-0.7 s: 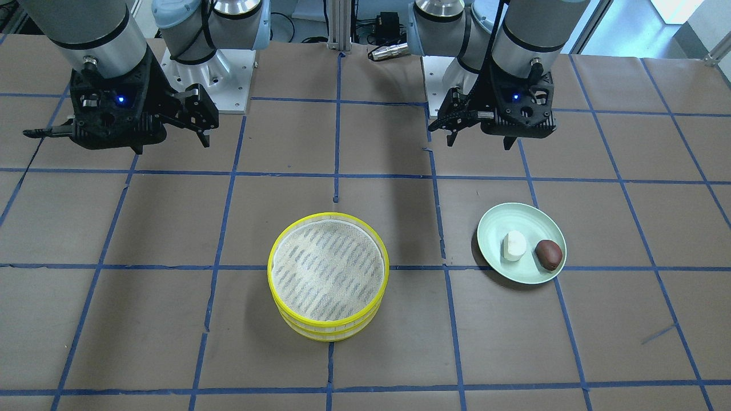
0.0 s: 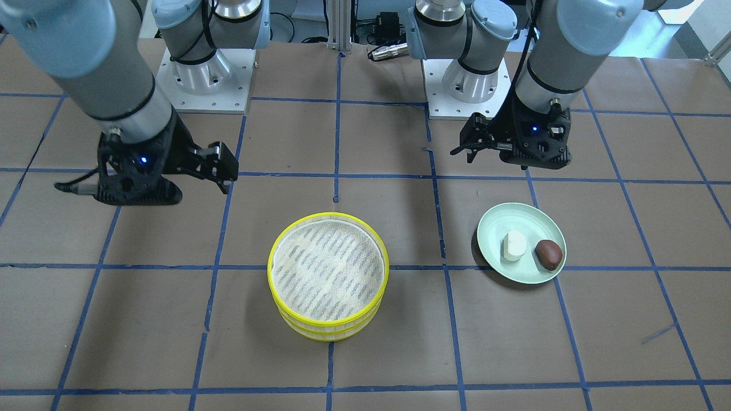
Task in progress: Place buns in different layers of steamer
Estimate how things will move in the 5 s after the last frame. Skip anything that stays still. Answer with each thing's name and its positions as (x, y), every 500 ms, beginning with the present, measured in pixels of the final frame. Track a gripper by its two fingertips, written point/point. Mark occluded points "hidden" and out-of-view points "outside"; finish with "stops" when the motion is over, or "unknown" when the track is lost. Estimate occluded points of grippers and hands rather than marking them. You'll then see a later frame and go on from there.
yellow-rimmed steamer layer: (328, 272) (328, 272) (329, 269) (332, 260) (272, 256) (188, 252) (186, 251) (185, 249) (184, 248) (223, 261) (272, 271)
white bun: (514, 244) (514, 244) (514, 244) hidden hidden (431, 260) (398, 272) (365, 285) (333, 297) (321, 304) (314, 308)
robot's left gripper: (520, 167)/(472, 160) (537, 215)/(495, 208) (535, 241)/(497, 236) (532, 247)/(499, 242) (523, 254)/(519, 254) (432, 252)/(428, 252) (337, 262)/(333, 262) (351, 265)/(314, 262) (388, 267)/(343, 262) (394, 269)/(348, 261) (502, 268)/(459, 256)
robot's right gripper: (227, 193)/(171, 194) (288, 259)/(239, 260) (297, 265)/(260, 264) (277, 259)/(273, 259) (221, 244)/(216, 244) (123, 255)/(118, 256) (100, 246)/(94, 246) (107, 241)/(101, 241) (120, 243)/(115, 243) (132, 243)/(127, 243) (224, 257)/(219, 256)

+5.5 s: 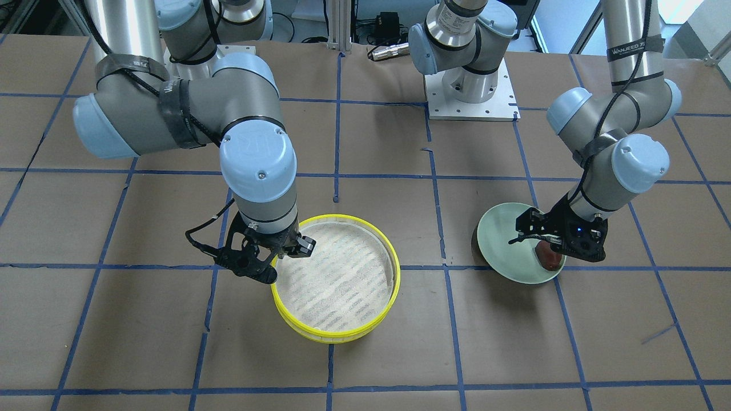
brown bun: (549, 253) (549, 253) (552, 259) (557, 267) (516, 259) (448, 265) (377, 274) (334, 280) stops
robot's left gripper: (557, 249)/(519, 239) (569, 244)/(532, 236) (558, 246)/(540, 242) (558, 254)/(555, 253) (522, 246)/(519, 245) (412, 233)/(409, 233) (351, 242)/(348, 242) (341, 267)/(327, 266) (365, 256)/(318, 252) (446, 218)/(396, 210) (503, 190)/(453, 185)
robot's right gripper: (279, 253)/(275, 251) (287, 247)/(283, 246) (287, 248)/(283, 246) (286, 247)/(282, 246) (286, 247)/(278, 244) (264, 243)/(222, 233) (187, 191)/(130, 186) (199, 155)/(138, 152) (209, 148)/(149, 147) (218, 144)/(158, 145) (217, 142)/(158, 143)

